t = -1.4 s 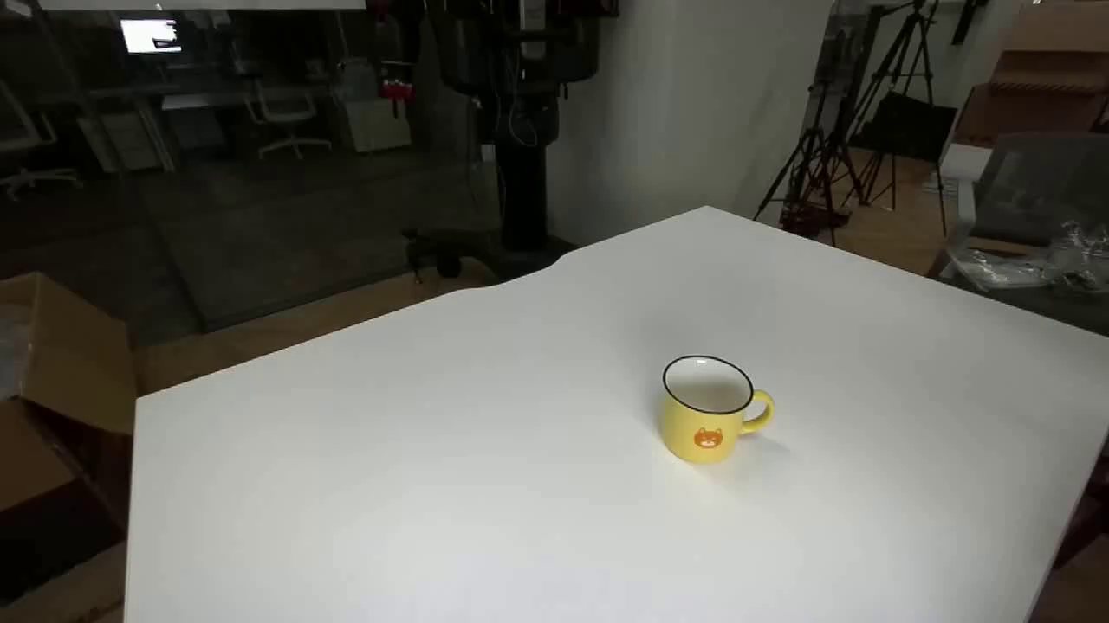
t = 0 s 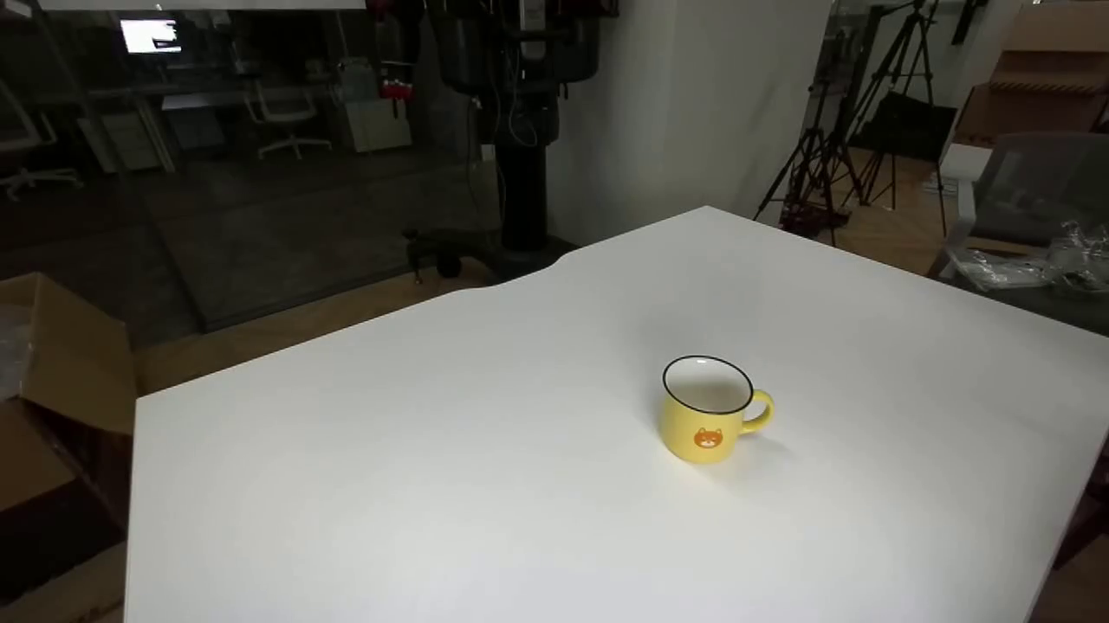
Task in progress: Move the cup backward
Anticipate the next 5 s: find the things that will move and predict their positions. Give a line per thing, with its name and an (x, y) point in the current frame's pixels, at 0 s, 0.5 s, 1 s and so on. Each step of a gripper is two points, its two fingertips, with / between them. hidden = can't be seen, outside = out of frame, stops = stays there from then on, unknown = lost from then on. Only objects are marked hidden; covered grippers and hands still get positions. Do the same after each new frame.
yellow cup with bear print: (710, 408) (710, 408) (710, 408) (710, 408) (710, 408) (710, 408) (710, 408) (710, 408) (706, 405) (696, 401) (683, 396)
gripper: outside (955, 68)/(910, 78) (860, 223)/(820, 249) (859, 208)/(819, 239) (841, 278)/(801, 313) (814, 311)/(776, 347) (792, 316)/(750, 347) (745, 336)/(704, 365) (718, 364)/(684, 391) (699, 378)/(685, 389) (693, 381)/(689, 385)

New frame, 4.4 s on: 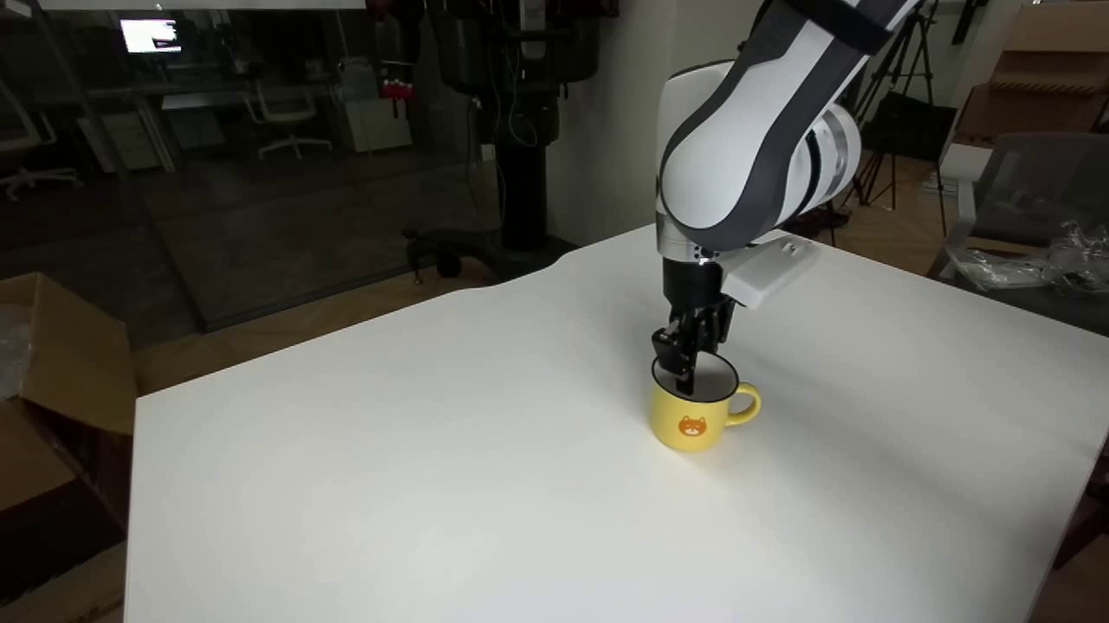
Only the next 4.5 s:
yellow cup with bear print: (698, 401) (685, 397) (672, 389) (663, 350) (660, 319) (648, 315) (640, 313) stops
gripper: (702, 376)/(684, 391) (693, 381)/(689, 385) (691, 381)/(687, 384) (676, 342)/(672, 344) (685, 317)/(680, 318) (672, 318)/(667, 319) (668, 315)/(656, 316) (671, 304)/(632, 307) (654, 263)/(601, 267) unknown

